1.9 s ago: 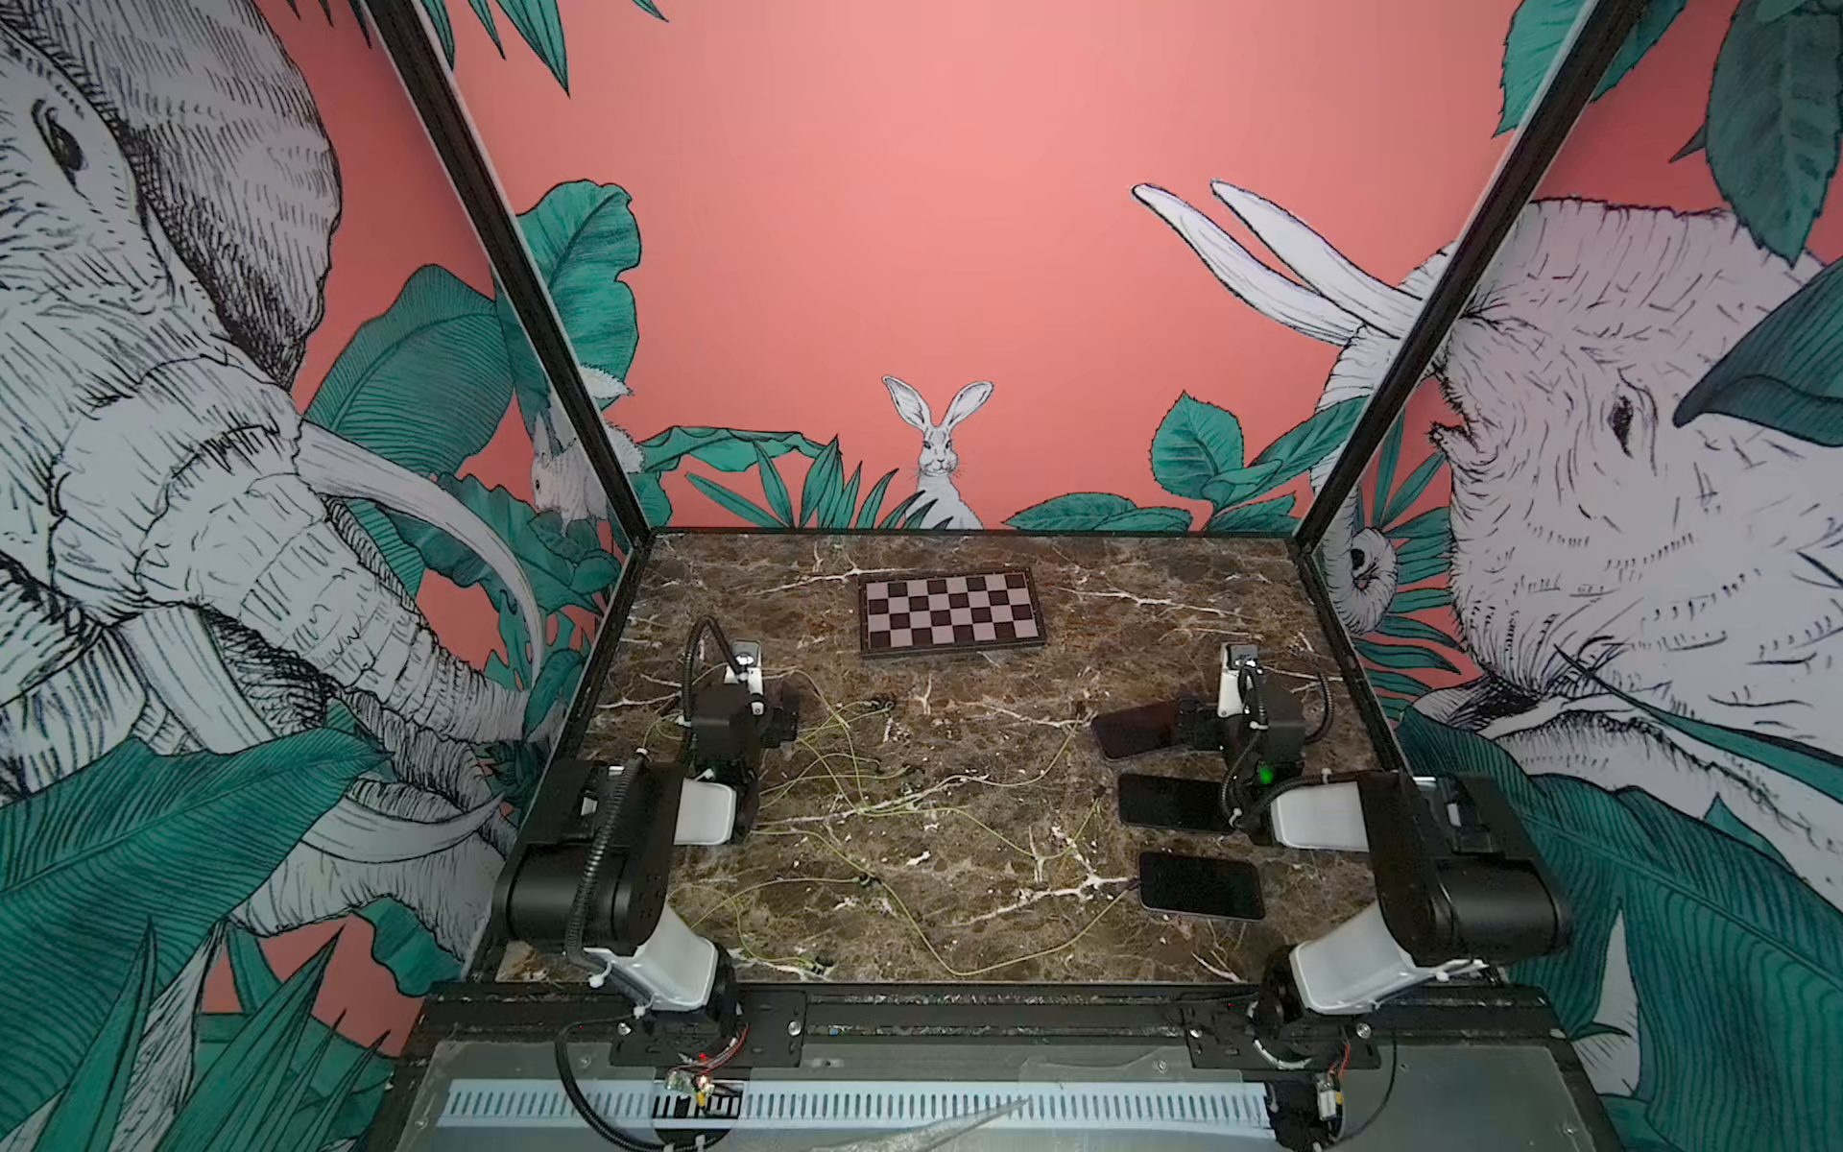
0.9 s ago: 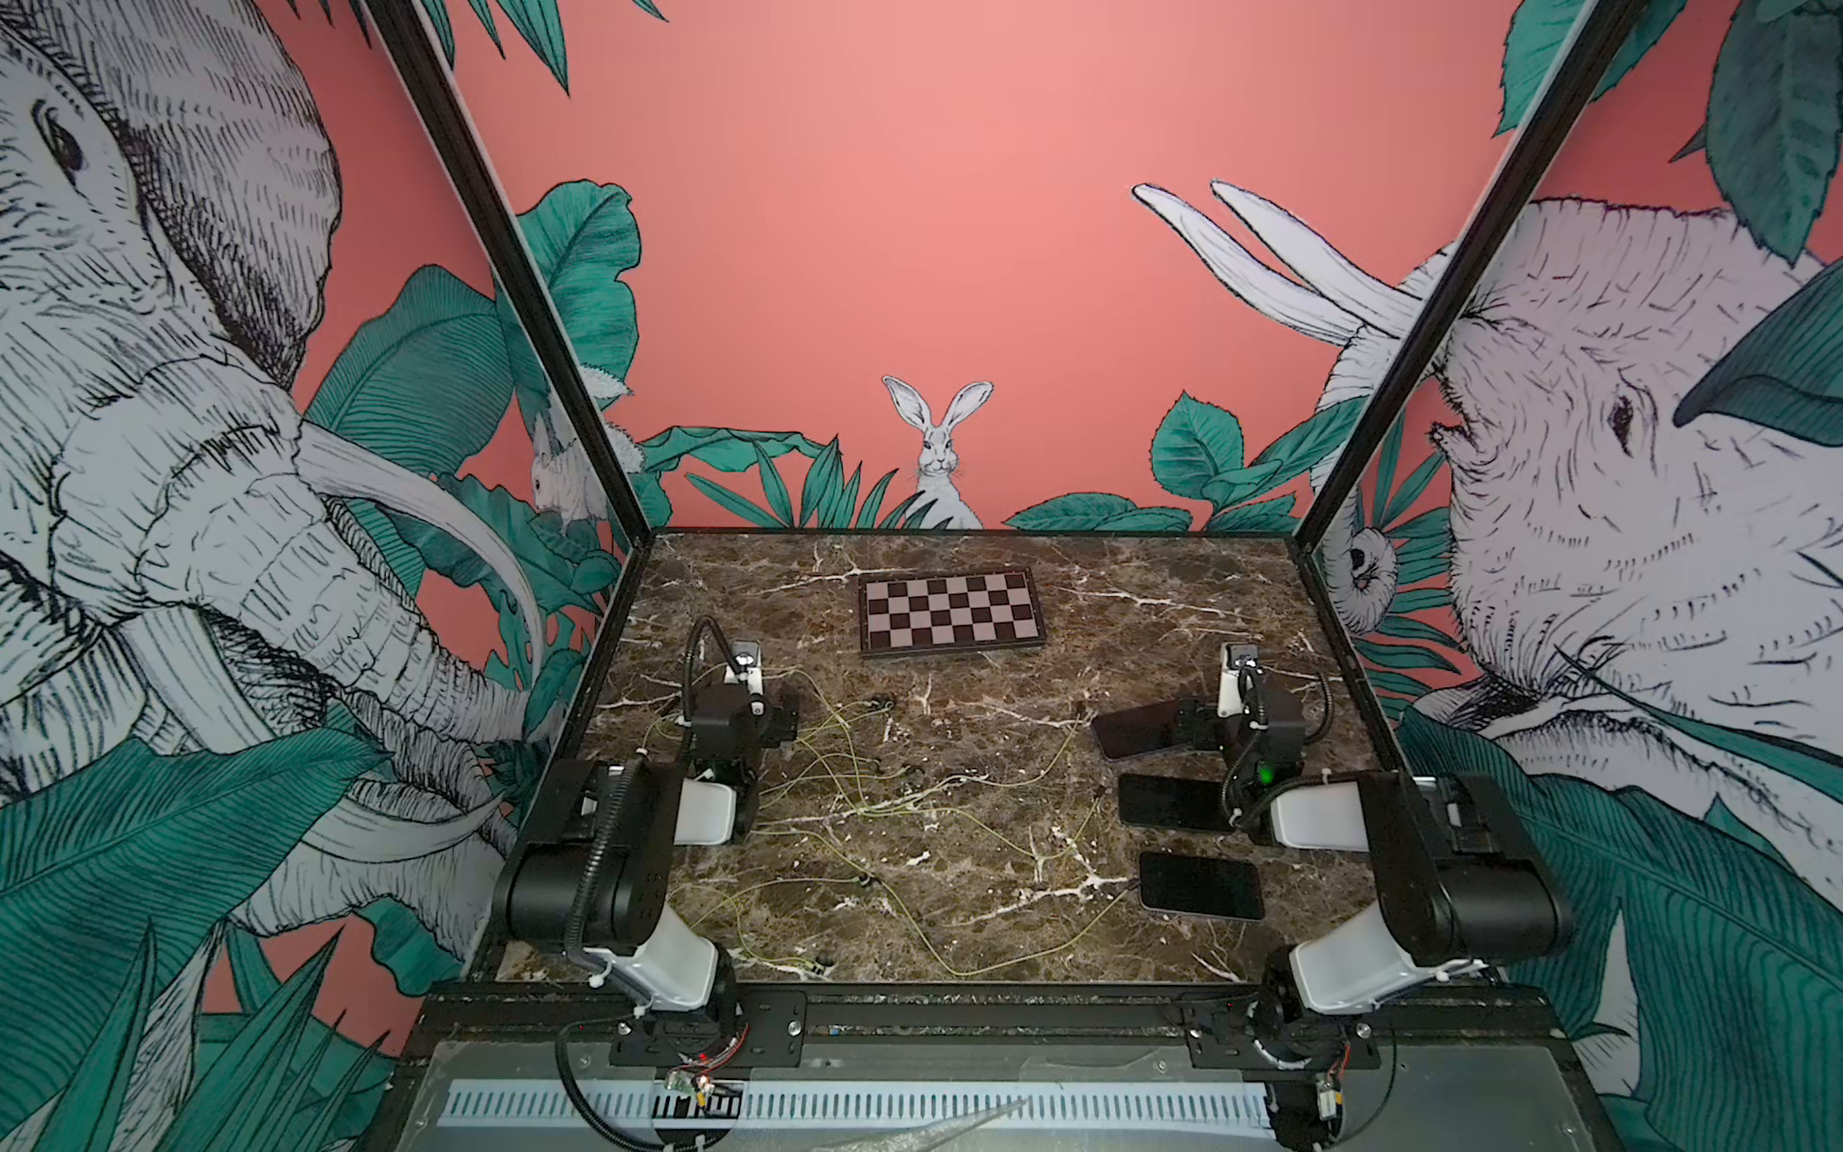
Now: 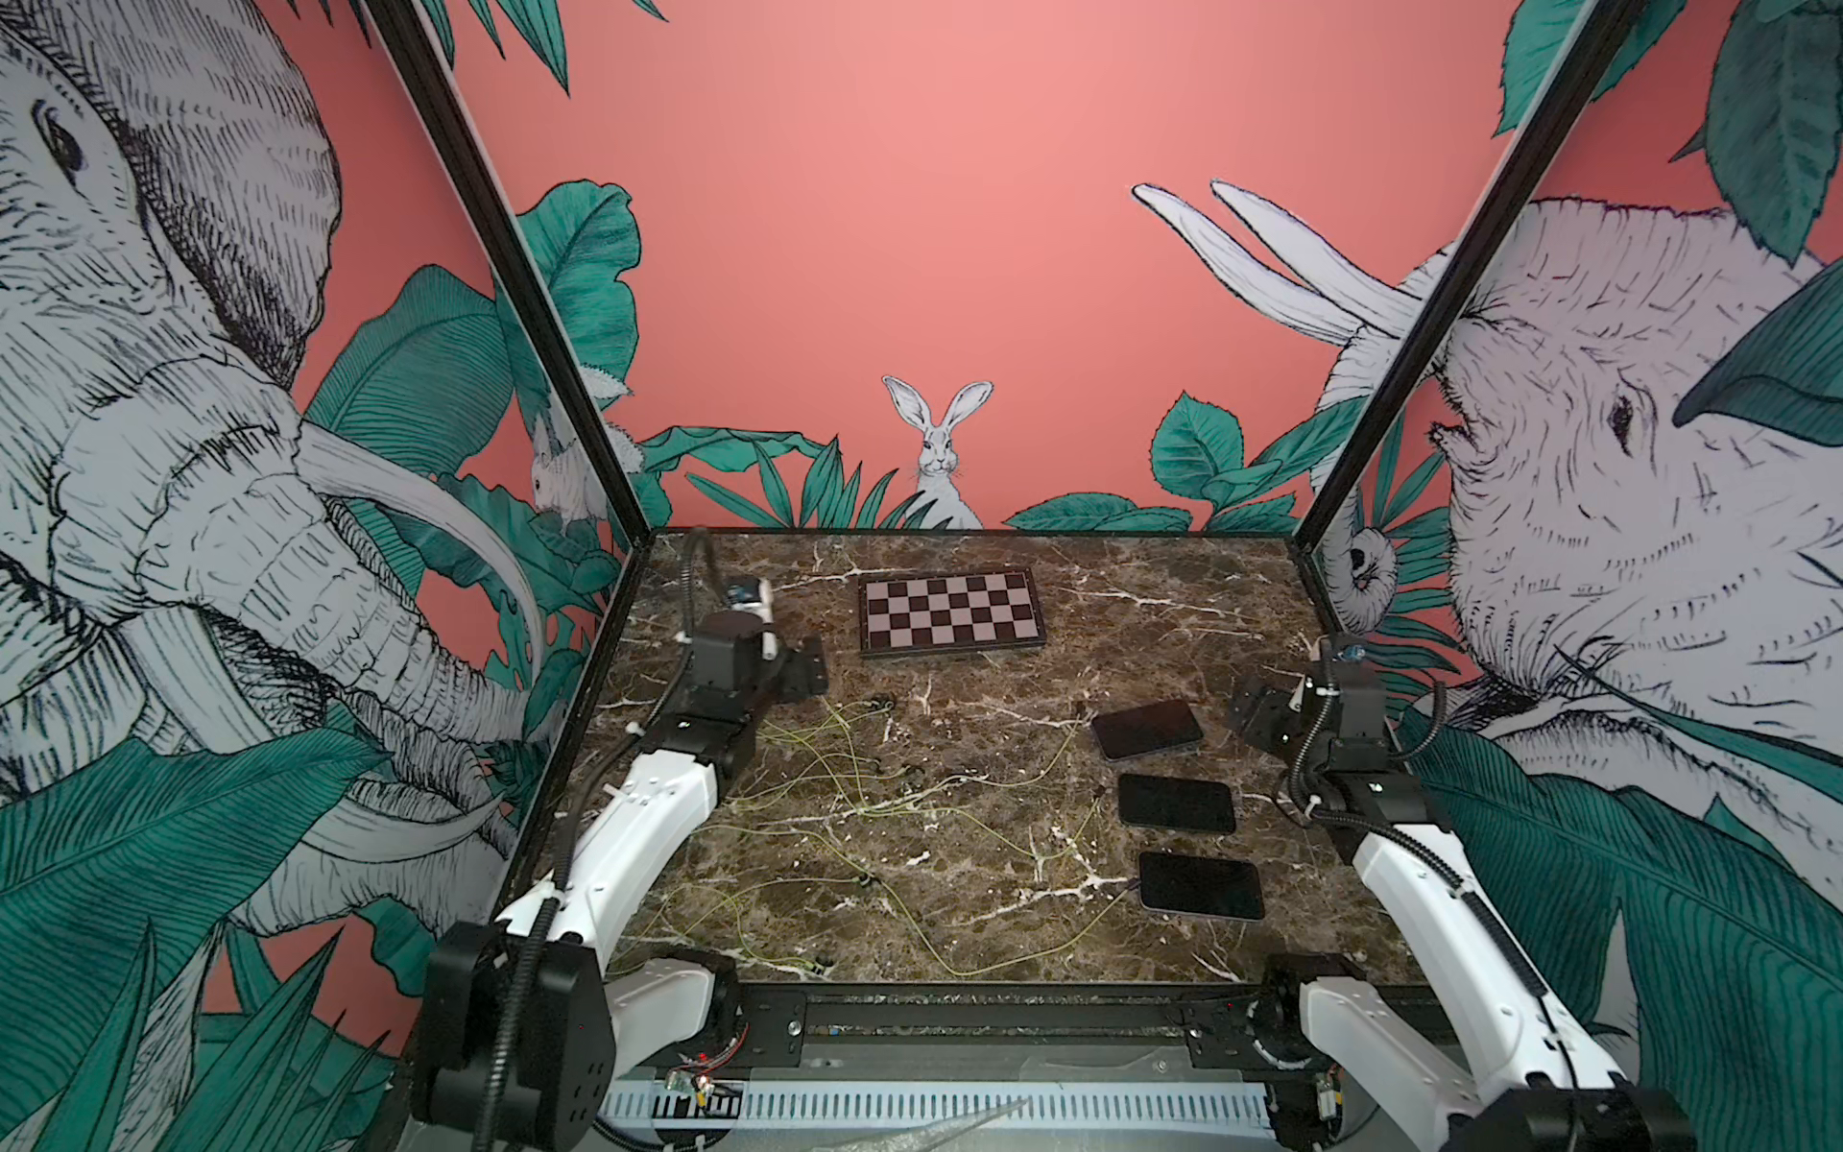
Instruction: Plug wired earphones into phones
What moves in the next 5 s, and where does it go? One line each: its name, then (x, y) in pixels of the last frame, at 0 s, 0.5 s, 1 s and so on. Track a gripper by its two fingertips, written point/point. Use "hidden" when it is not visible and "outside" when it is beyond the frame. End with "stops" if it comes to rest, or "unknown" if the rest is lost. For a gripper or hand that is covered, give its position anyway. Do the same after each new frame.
left gripper: (824, 662)/(803, 660) (1077, 809)/(1057, 824) (1143, 890)/(1123, 907) (1155, 907)/(1130, 924) (1163, 911)/(1137, 928) (1159, 911)/(1134, 929) (1132, 889)/(1109, 907) (1090, 838)/(1067, 858) (1095, 896)/(1072, 916) (1097, 937)/(1075, 956) (1084, 914)/(1066, 929)
right gripper: (1232, 700)/(1253, 683) (1238, 757)/(1261, 737) (1278, 798)/(1302, 772) (1295, 822)/(1318, 796) (1307, 832)/(1330, 806) (1303, 829)/(1326, 803) (1277, 807)/(1300, 782) (1241, 778)/(1264, 755) (1254, 795)/(1277, 769) (1261, 808)/(1282, 779) (1243, 799)/(1258, 771)

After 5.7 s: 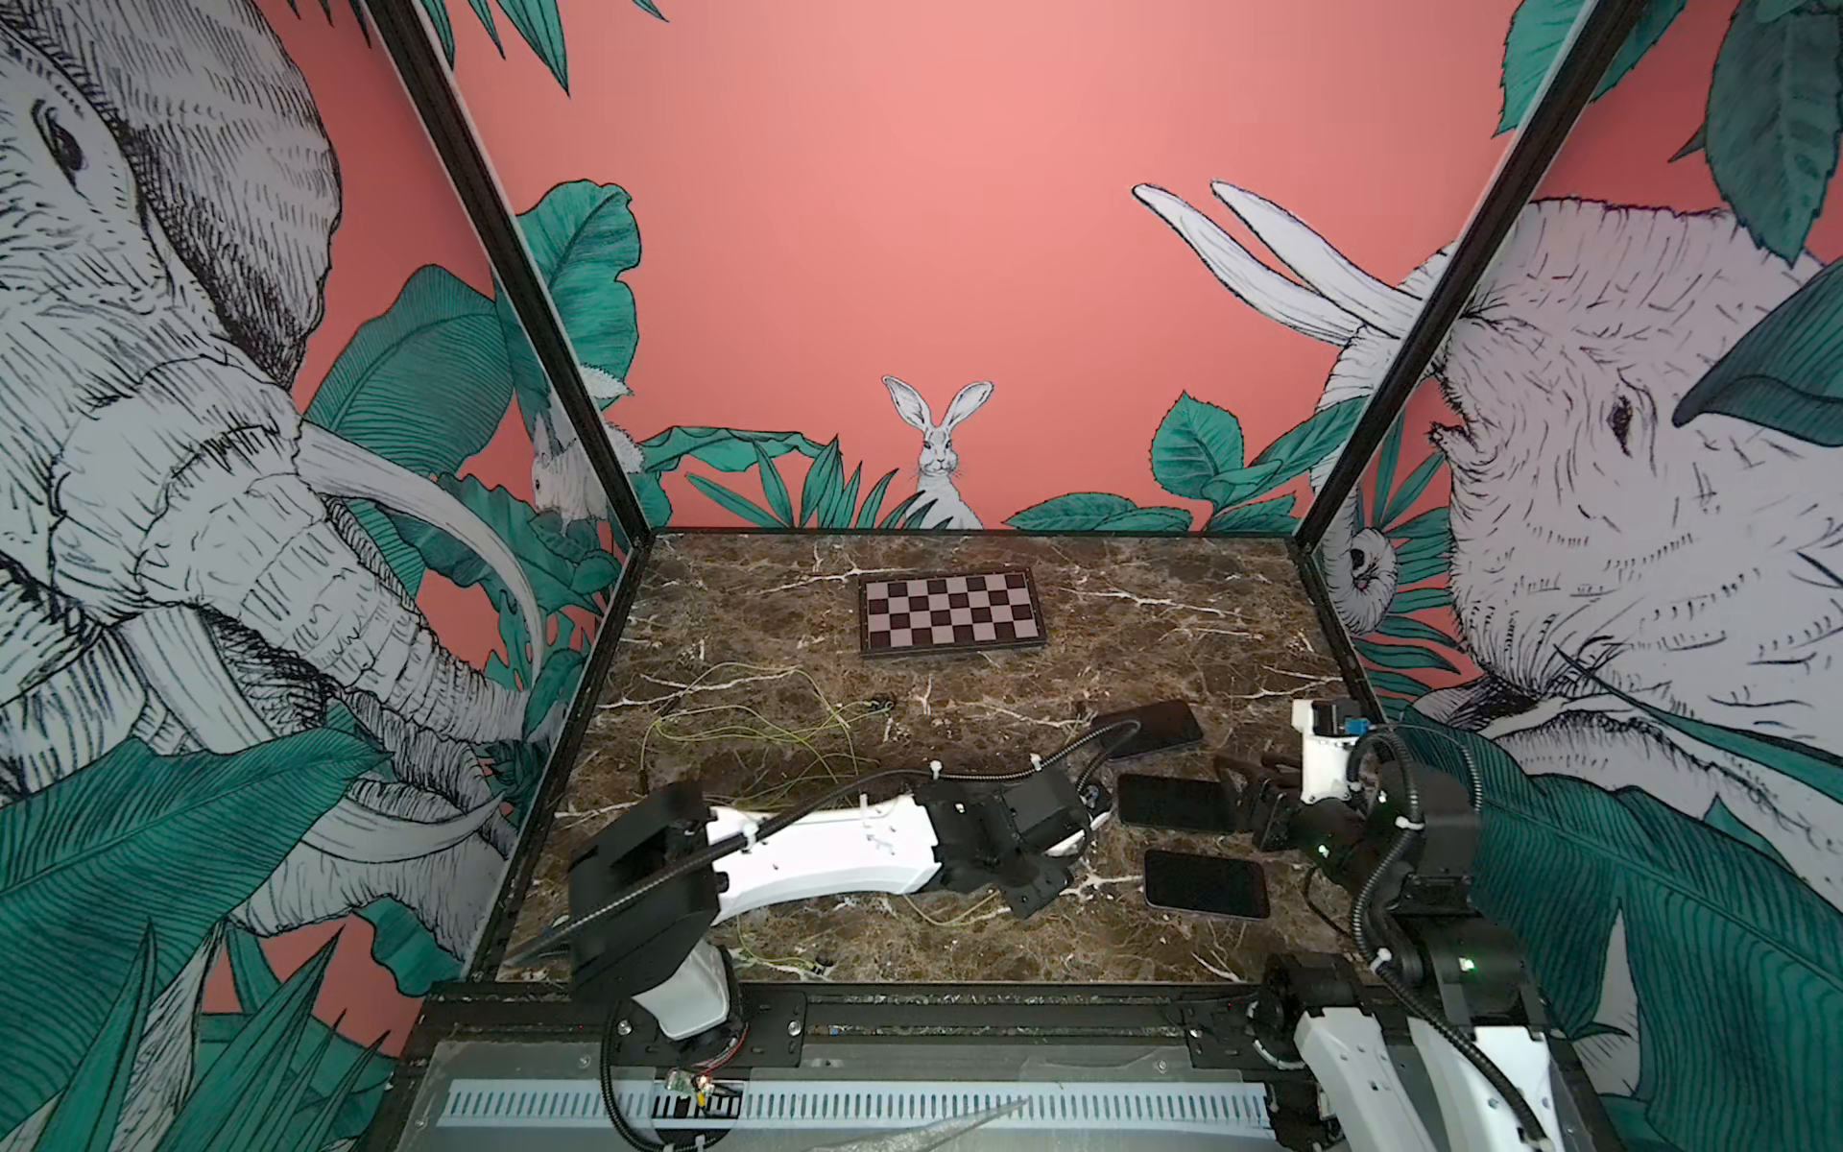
left gripper: (1065, 881)/(1054, 890) (1042, 873)/(1034, 878) (1019, 867)/(1014, 873) (1017, 870)/(1011, 876) (1017, 870)/(1011, 876) (1017, 870)/(1011, 876) (1018, 870)/(1012, 876) (1019, 870)/(1013, 876) (1021, 870)/(1016, 876) (1031, 874)/(1025, 879) (1058, 884)/(1053, 890)
right gripper: (1218, 786)/(1224, 760) (1158, 821)/(1158, 798) (1126, 818)/(1126, 792) (1113, 809)/(1118, 780) (1106, 809)/(1112, 780) (1106, 809)/(1112, 780) (1108, 808)/(1114, 778) (1110, 807)/(1116, 776) (1114, 805)/(1119, 774) (1127, 801)/(1131, 771) (1194, 789)/(1201, 752)

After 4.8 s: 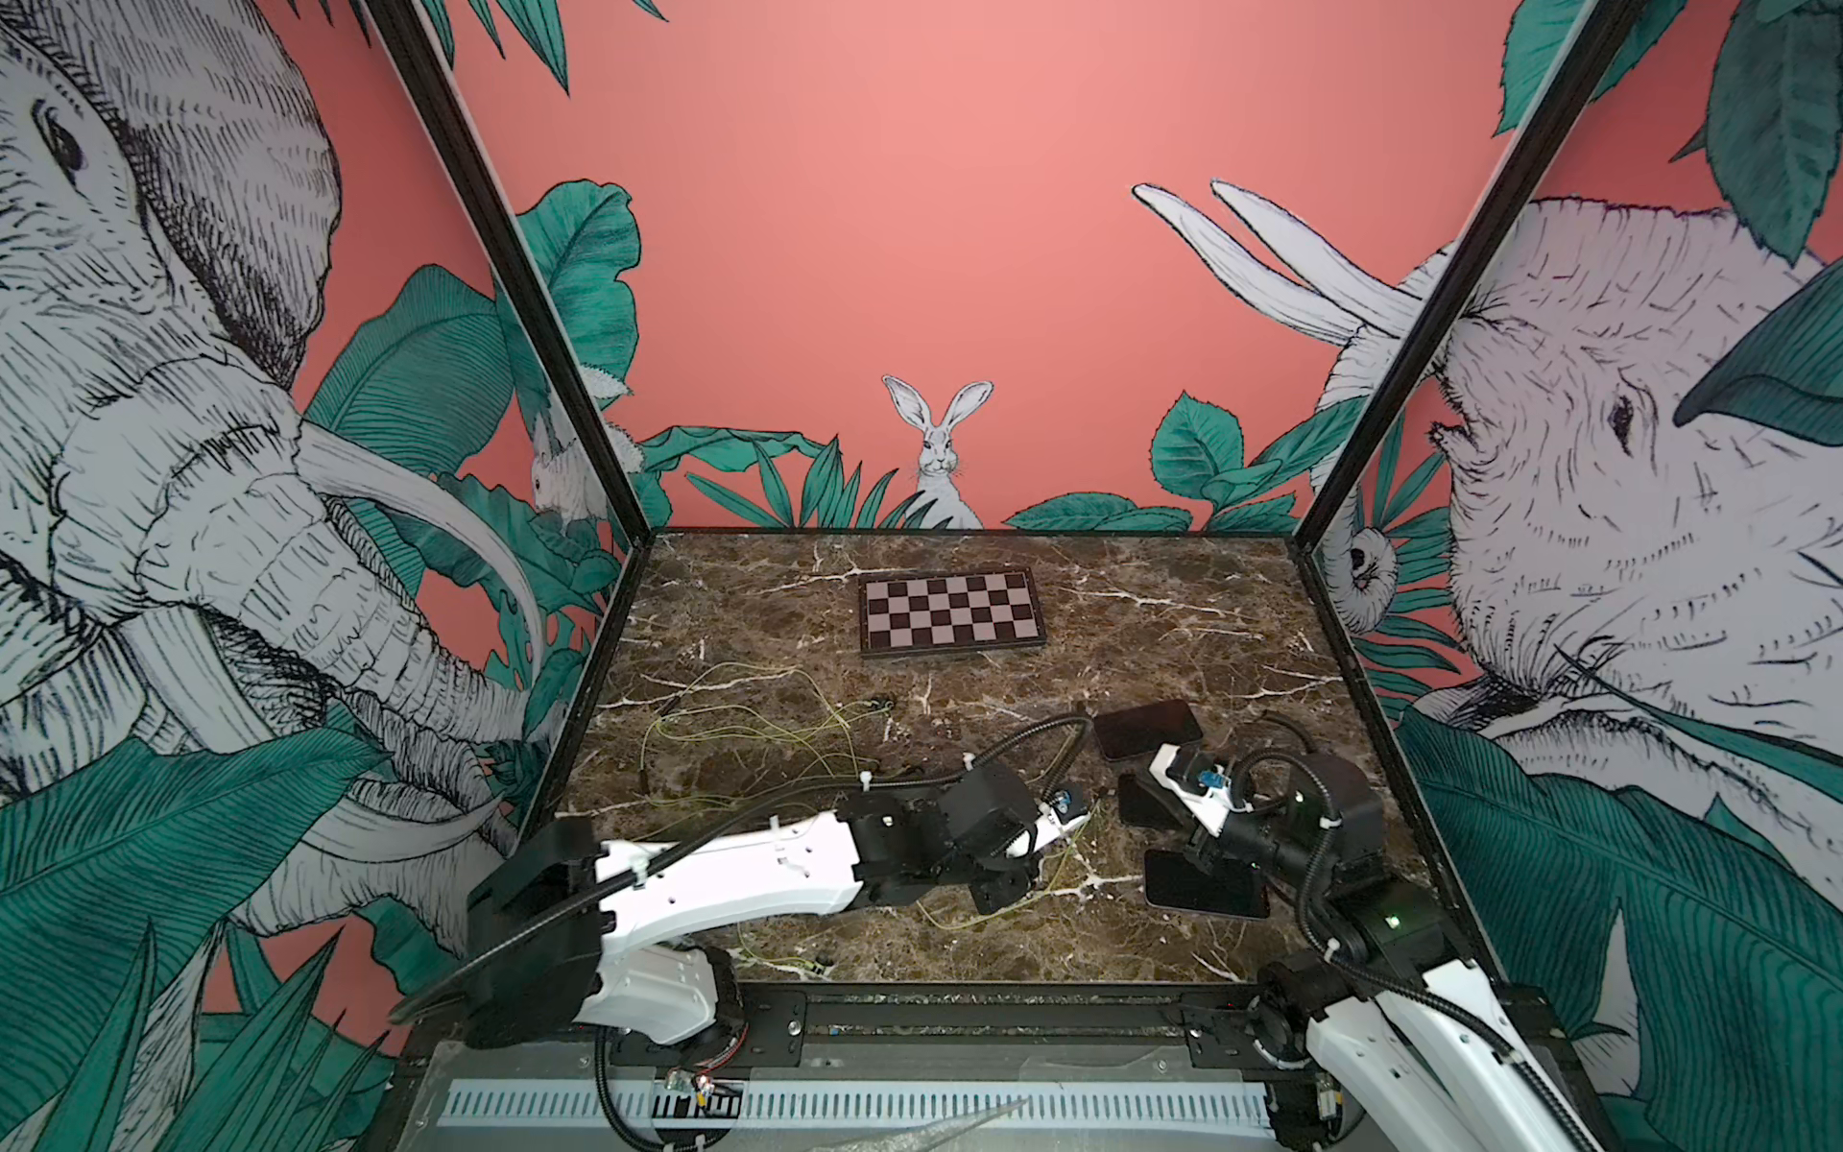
left gripper: (1037, 876)/(1031, 881) (1082, 893)/(1076, 899) (1090, 893)/(1084, 899) (1090, 890)/(1084, 896) (1070, 861)/(1064, 867) (1045, 840)/(1040, 845) (1022, 856)/(1017, 862) (1024, 857)/(1018, 863) (1032, 851)/(1026, 856) (1056, 836)/(1051, 842) (1092, 839)/(1089, 845)
right gripper: (1135, 798)/(1137, 769) (1254, 782)/(1266, 737) (1261, 789)/(1276, 746) (1251, 793)/(1264, 751) (1199, 812)/(1205, 779) (1140, 821)/(1140, 795) (1120, 812)/(1120, 786) (1117, 813)/(1120, 788) (1117, 818)/(1118, 794) (1117, 825)/(1117, 805) (1114, 829)/(1116, 813)

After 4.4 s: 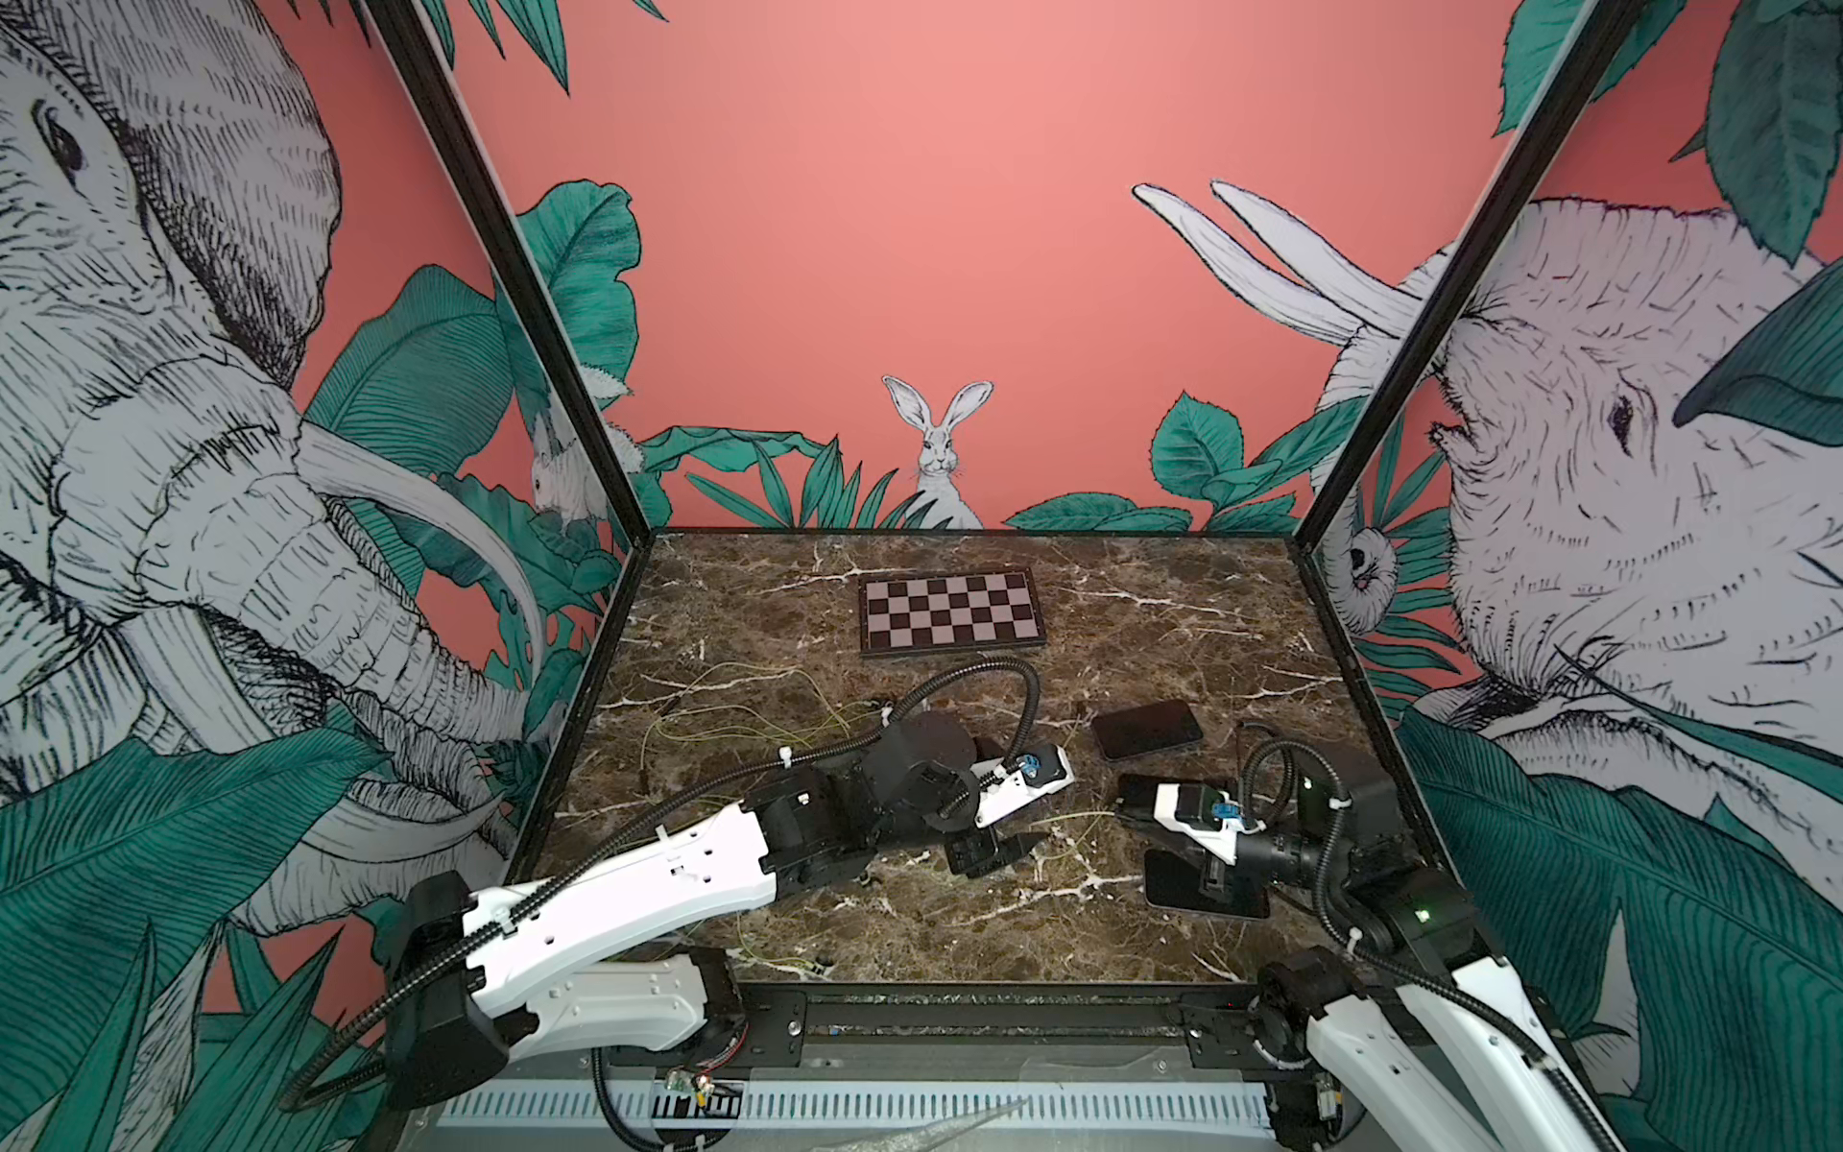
left gripper: (1048, 835)/(1042, 841) (1088, 841)/(1086, 847) (1107, 831)/(1104, 836) (1114, 827)/(1112, 832) (1114, 828)/(1112, 834) (1111, 829)/(1108, 835) (1104, 829)/(1101, 835) (1098, 826)/(1095, 832) (1094, 834)/(1091, 840) (1101, 839)/(1098, 845) (1115, 832)/(1112, 838)

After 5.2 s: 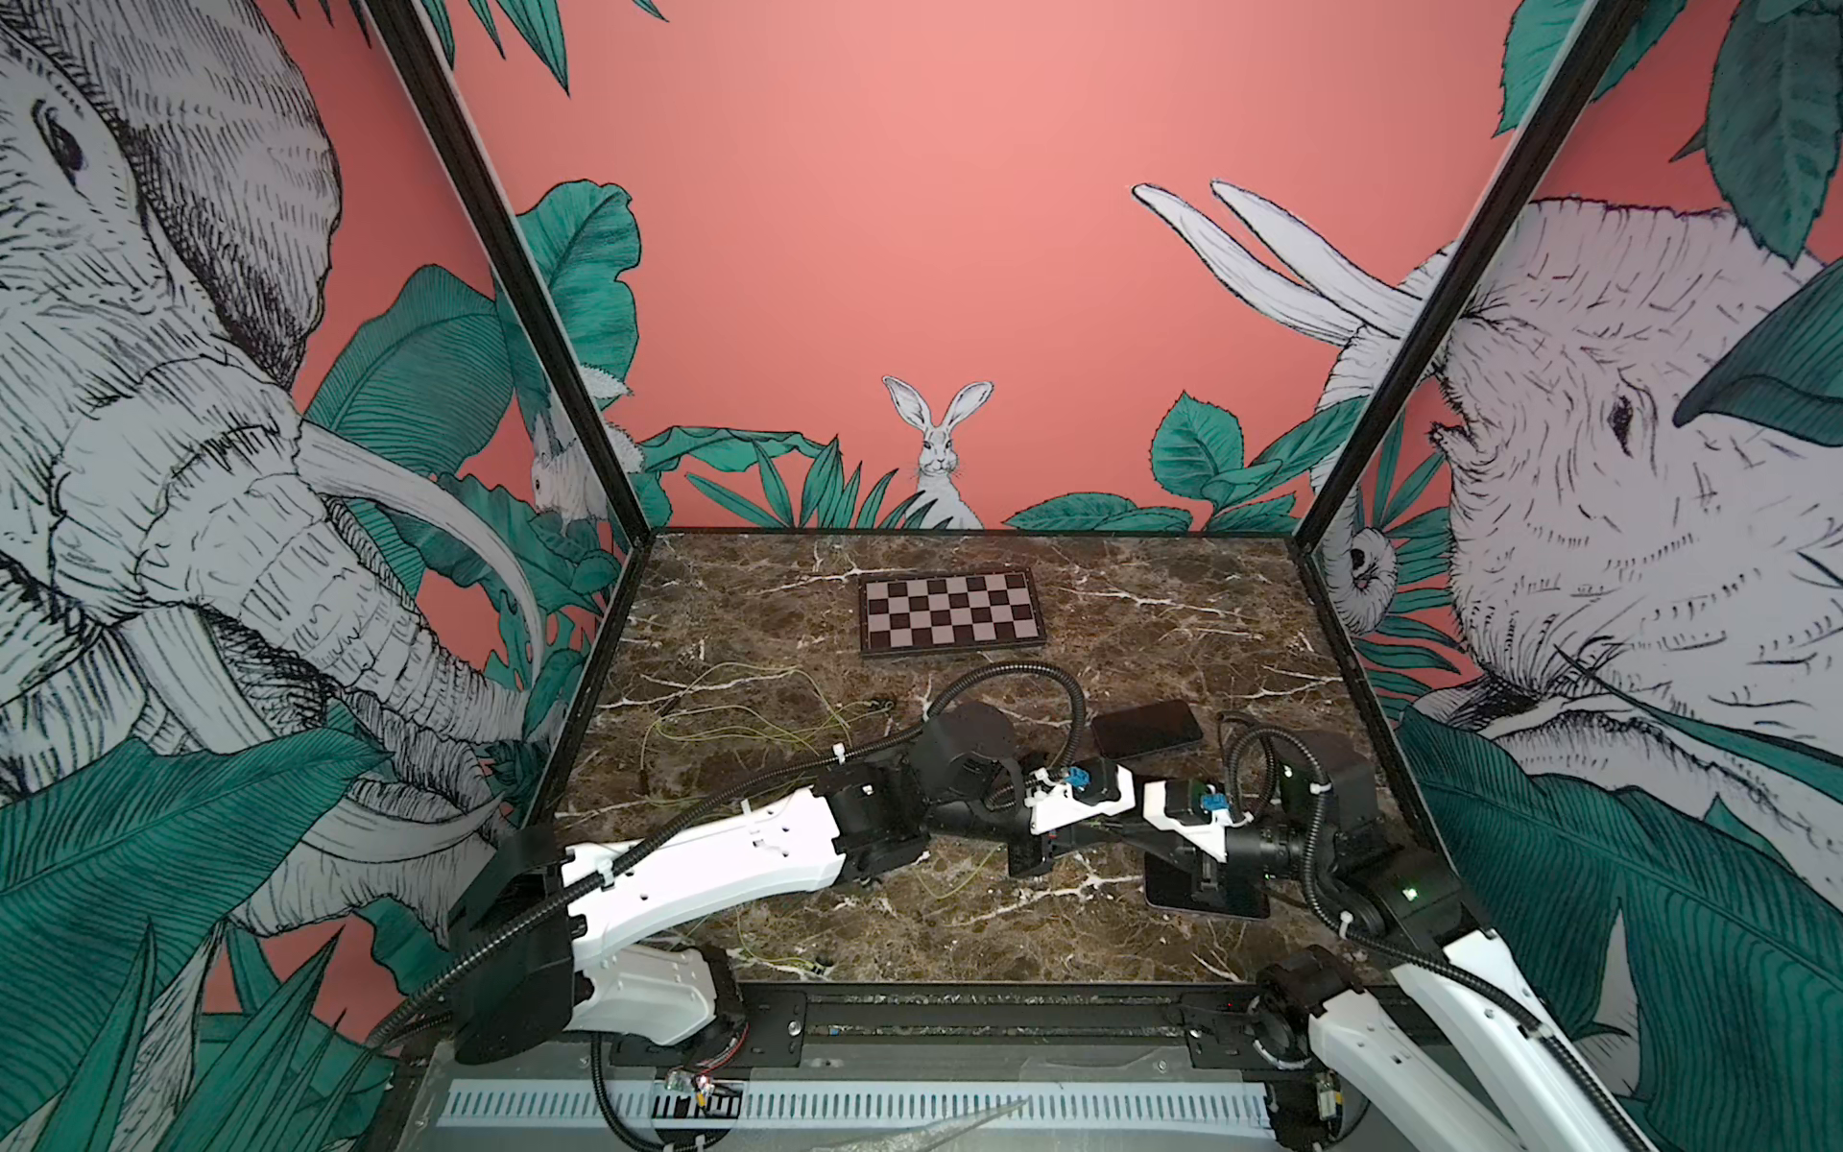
green wired earphones: (933, 829) (933, 829) (930, 827) (919, 821) (913, 821) (903, 824) stops
left gripper: (1120, 829)/(1117, 835) (1120, 827)/(1117, 833) (1100, 798)/(1097, 804) (1045, 740)/(1042, 749) (1028, 732)/(1025, 740) (1011, 730)/(1008, 739) (1003, 734)/(1000, 743) (1002, 737)/(999, 745) (993, 744)/(990, 753) stops
right gripper: (1103, 832)/(1106, 818) (1103, 832)/(1106, 818) (1126, 855)/(1129, 832) (1184, 919)/(1187, 870) (1192, 927)/(1195, 867) (1194, 924)/(1197, 860) stops

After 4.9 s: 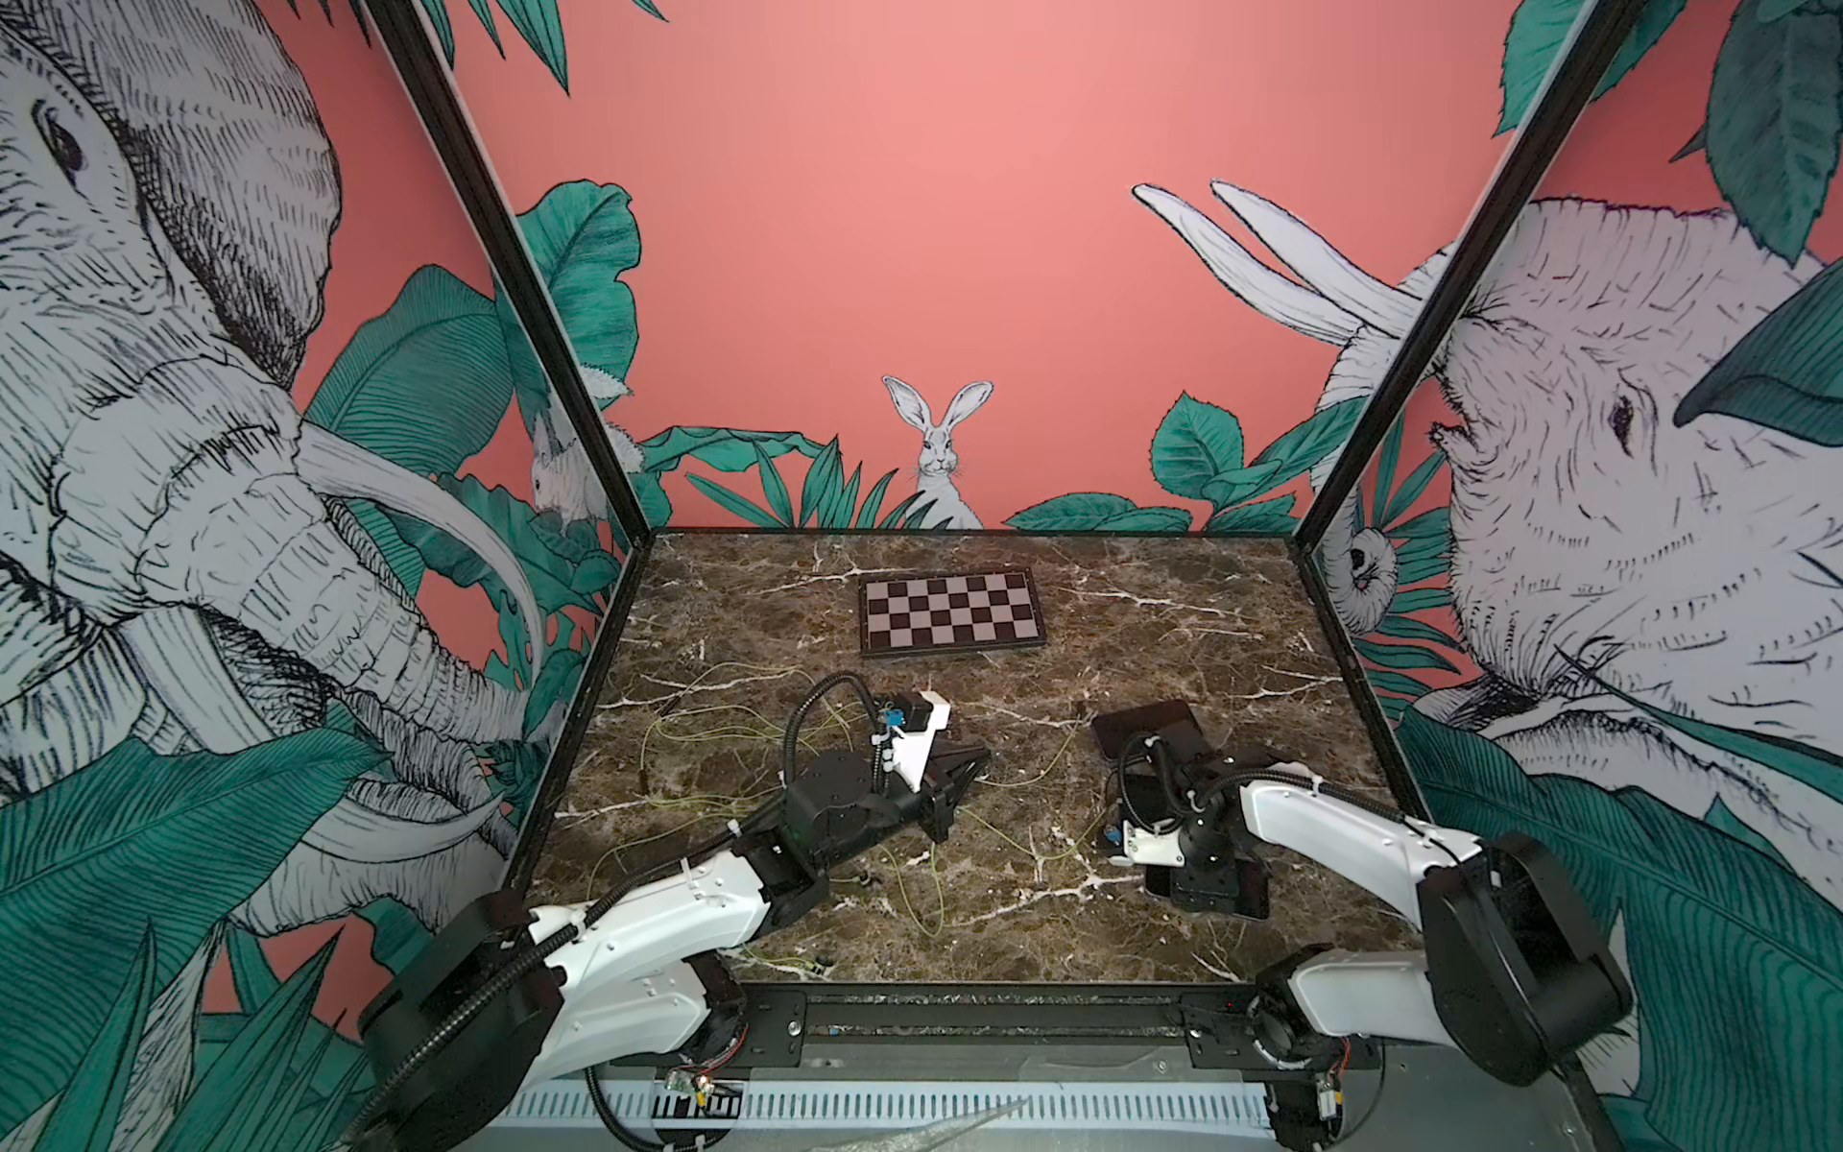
black smartphone: (1207, 884) (1196, 880) (1166, 847) (1156, 828) (1144, 817) (1134, 808) (1129, 803) stops
left gripper: (991, 749)/(988, 757) (997, 749)/(994, 757) (1028, 740)/(1025, 749) (1071, 744)/(1068, 753) (1088, 744)/(1086, 752) (1088, 738)/(1086, 747) stops
right gripper: (1201, 913)/(1204, 852) (1190, 909)/(1197, 850) (1161, 873)/(1175, 821) (1148, 852)/(1167, 804) (1136, 840)/(1156, 794) (1125, 831)/(1145, 785) (1120, 826)/(1140, 780) stops

